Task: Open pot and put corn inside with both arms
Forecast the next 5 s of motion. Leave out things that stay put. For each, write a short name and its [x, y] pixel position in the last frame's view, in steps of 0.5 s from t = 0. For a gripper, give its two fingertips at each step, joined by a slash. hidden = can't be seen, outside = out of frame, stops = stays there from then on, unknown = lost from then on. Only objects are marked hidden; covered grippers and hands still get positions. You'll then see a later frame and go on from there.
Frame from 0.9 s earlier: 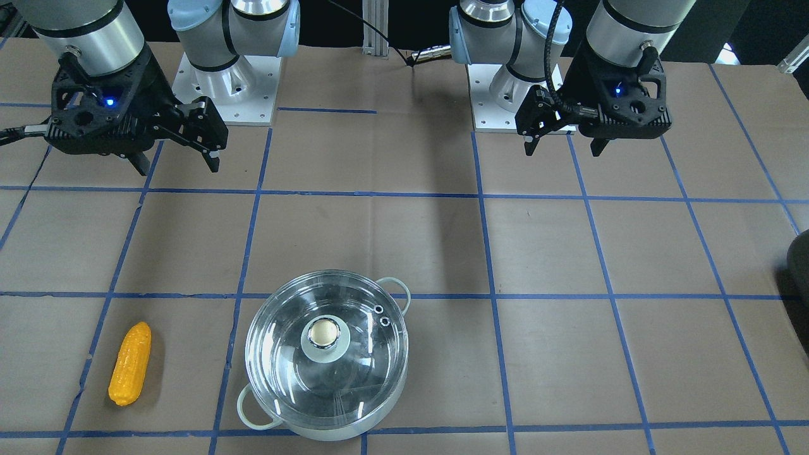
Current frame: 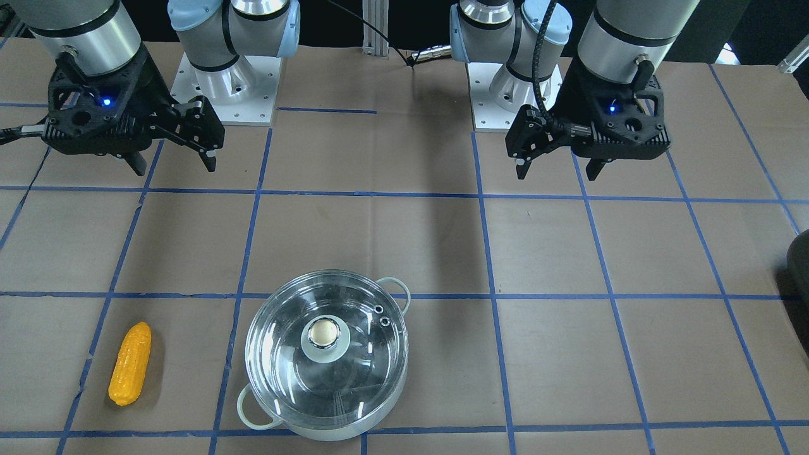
yellow corn cob: [130, 363] [130, 363] [130, 363] [128, 361] [113, 349] [98, 338] [96, 301] [100, 268] [130, 283] [188, 306] [285, 339]
glass pot lid: [326, 348] [326, 348] [326, 348] [326, 348] [326, 348] [326, 348] [326, 348] [327, 348] [335, 353] [385, 359] [494, 364]
robot's left gripper: [581, 179]/[518, 177] [475, 241]/[410, 235] [395, 285]/[329, 280] [354, 318]/[288, 314] [334, 322]/[271, 319] [339, 324]/[277, 320] [349, 328]/[288, 324] [345, 331]/[300, 329] [344, 335]/[311, 334] [388, 329]/[353, 330] [512, 348]/[478, 350]
robot's right gripper: [212, 169]/[148, 173] [174, 193]/[110, 201] [140, 310]/[82, 318] [152, 359]/[105, 366] [148, 365]/[121, 368] [124, 346]/[101, 348] [101, 283]/[76, 285] [122, 267]/[97, 269] [149, 277]/[124, 279] [185, 304]/[159, 307] [298, 337]/[273, 339]

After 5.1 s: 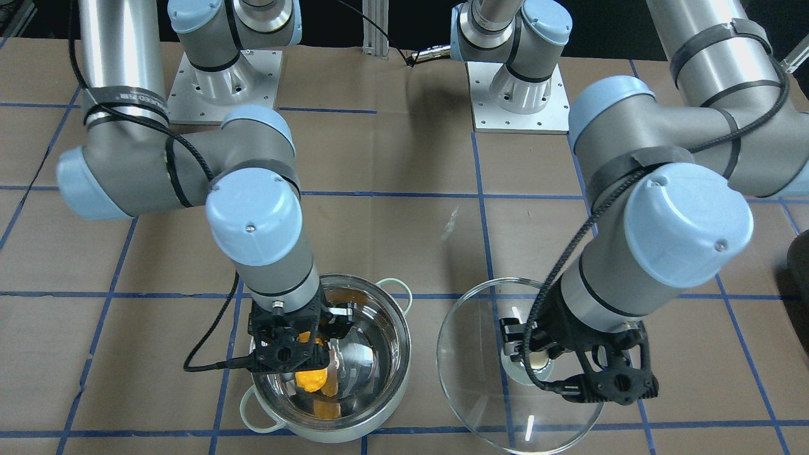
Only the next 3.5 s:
yellow corn cob: [312, 349] [335, 354] [345, 361] [344, 369] stops
glass pot lid: [525, 365] [560, 370] [573, 371] stops
robot's left gripper: [544, 351]/[511, 354] [590, 358]/[561, 359] [592, 361]/[567, 361] [592, 360]/[565, 360] [611, 344]/[562, 346] [610, 286]/[556, 288] [606, 204]/[545, 202] [559, 159]/[500, 156]
robot's right gripper: [325, 343]/[301, 346] [357, 351]/[335, 353] [362, 353]/[332, 357] [344, 289]/[281, 295] [244, 173]/[174, 175] [236, 148]/[169, 150] [239, 145]/[173, 147] [241, 144]/[175, 147]

